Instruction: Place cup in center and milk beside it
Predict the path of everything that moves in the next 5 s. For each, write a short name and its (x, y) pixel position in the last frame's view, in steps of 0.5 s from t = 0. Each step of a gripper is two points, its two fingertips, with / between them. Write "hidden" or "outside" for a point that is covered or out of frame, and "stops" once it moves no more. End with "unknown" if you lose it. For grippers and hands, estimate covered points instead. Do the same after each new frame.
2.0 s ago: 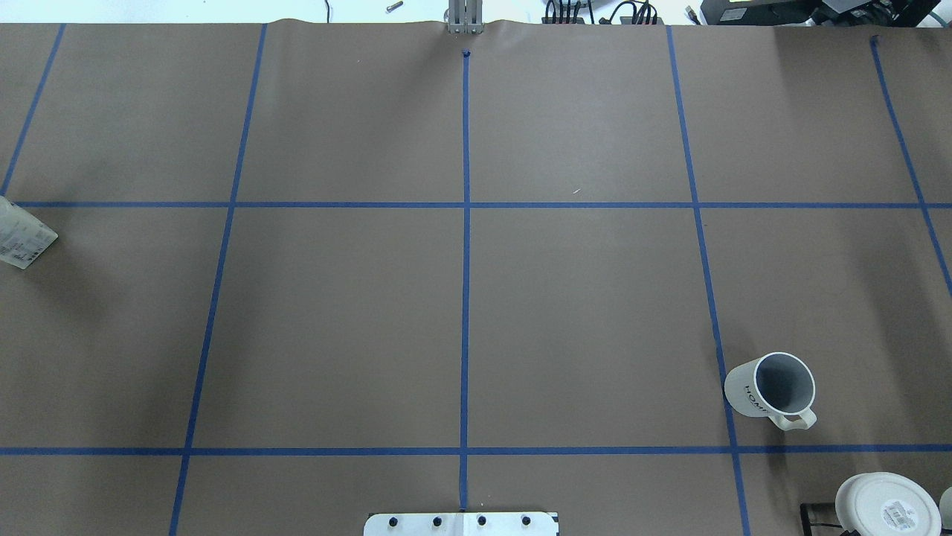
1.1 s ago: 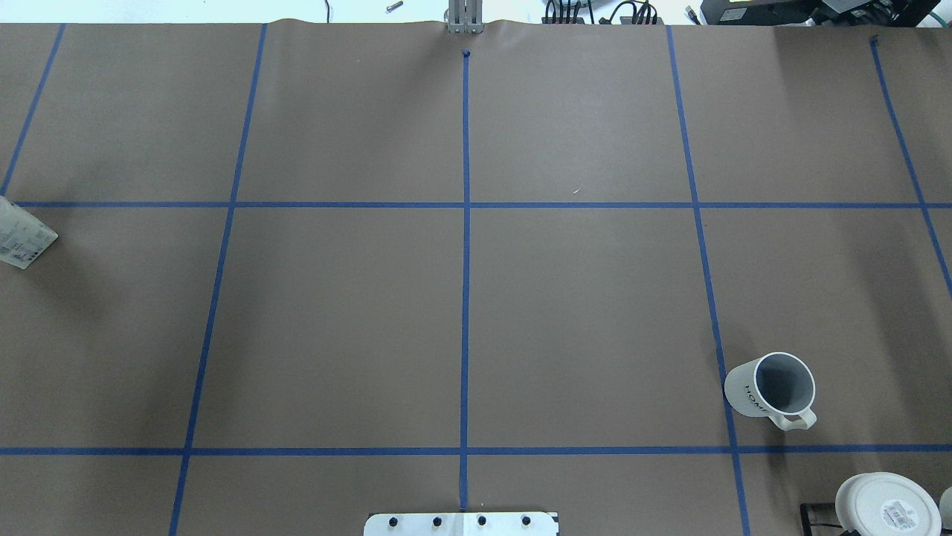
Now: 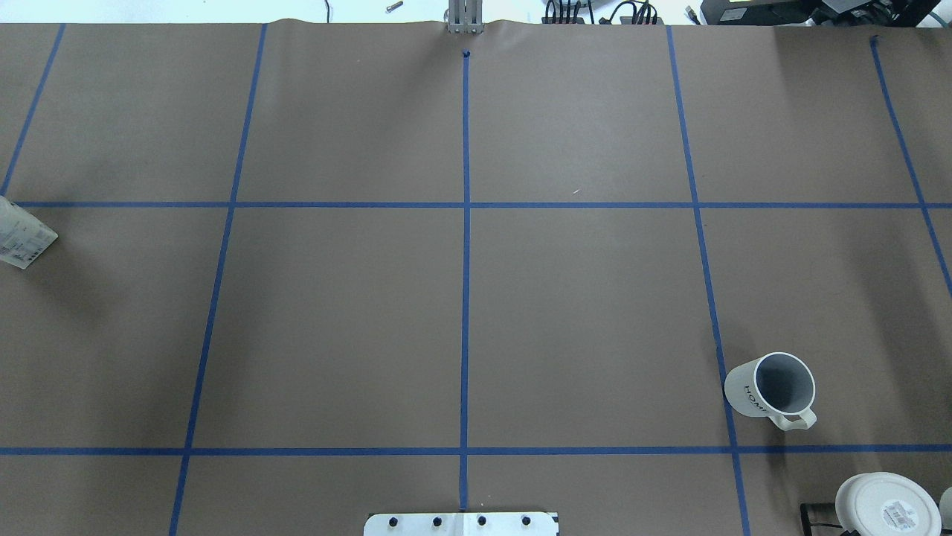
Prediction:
white mug: (771, 390) (771, 390) (771, 390) (771, 390) (771, 390) (771, 390) (771, 390) (771, 390) (762, 386) (725, 321) (623, 204)
robot's right gripper: outside outside outside (843, 245)/(877, 213) (794, 300)/(825, 261) (774, 344)/(802, 302) (777, 365)/(804, 323) (775, 371)/(794, 339) (781, 359)/(782, 357) (755, 303)/(756, 302) (652, 192)/(655, 191)

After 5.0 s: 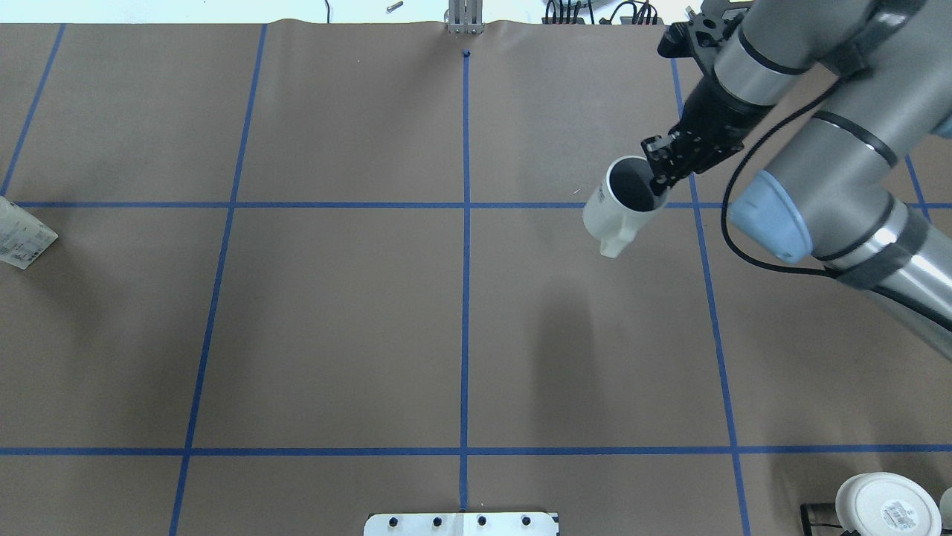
white mug: (623, 204) (530, 170) (491, 179) stops
robot's right gripper: (652, 192)/(655, 191) (549, 156)/(551, 157) (519, 172)/(522, 173) (498, 176)/(520, 178) (492, 137)/(547, 143) (594, 91)/(649, 105) (692, 85)/(746, 98) (705, 86)/(760, 99) (699, 90)/(755, 103) stops

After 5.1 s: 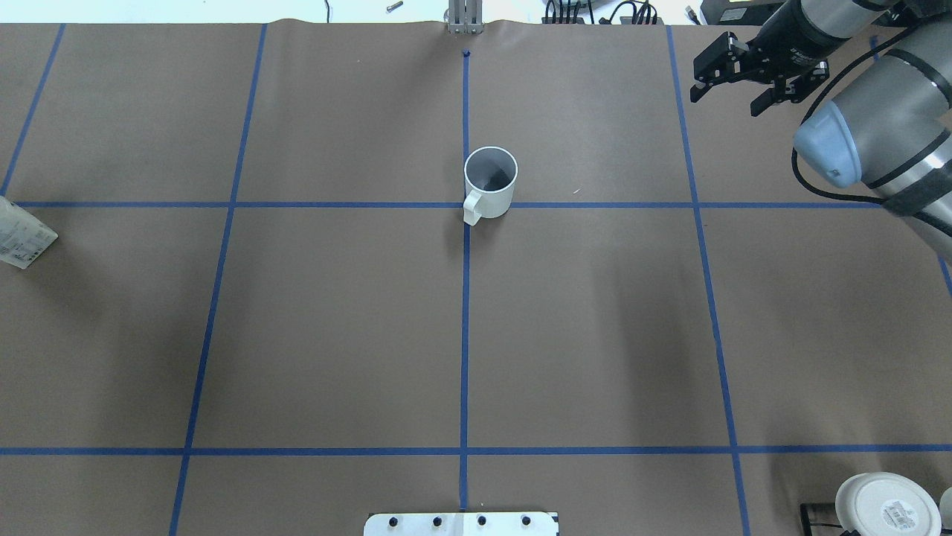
blue and white milk carton: (16, 232) (41, 191) (66, 150) (198, 143) (339, 156) (415, 167) (428, 175) stops
robot's left gripper: outside outside outside (172, 114)/(201, 119) (321, 127)/(351, 128) (397, 145)/(426, 144) (405, 154)/(433, 153) (394, 147)/(451, 146) (357, 115)/(420, 109) (190, 133)/(252, 127) outside/(38, 152)
robot's right gripper: (694, 98)/(750, 111) (689, 102)/(745, 114) (689, 103)/(745, 115) (689, 108)/(745, 120) (691, 112)/(747, 123) (691, 112)/(747, 123) (692, 113)/(747, 124) (694, 115)/(750, 126) (729, 140)/(783, 148) (782, 137)/(837, 145) (892, 130)/outside

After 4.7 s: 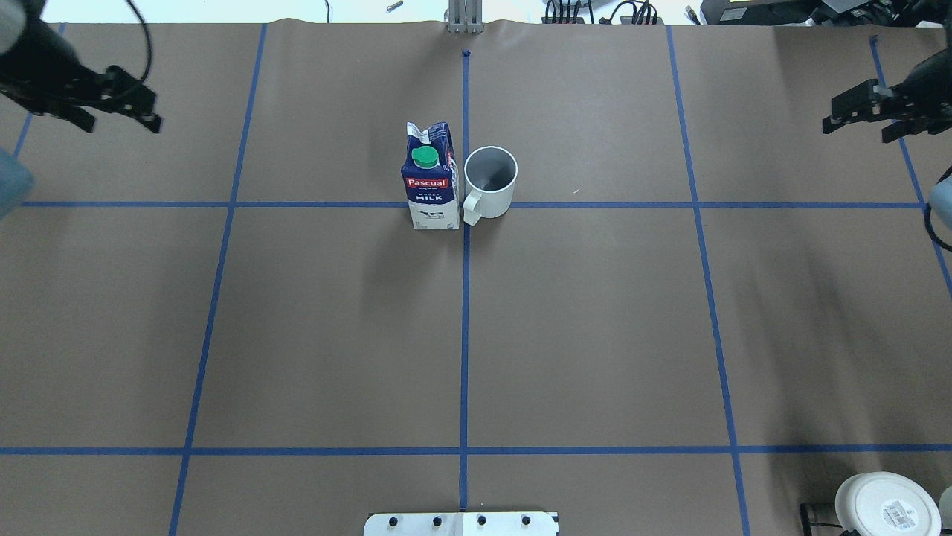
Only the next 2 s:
robot's left gripper: (98, 128)/(161, 129) outside outside outside outside
robot's right gripper: (825, 128)/(882, 136) (938, 142)/outside outside outside outside

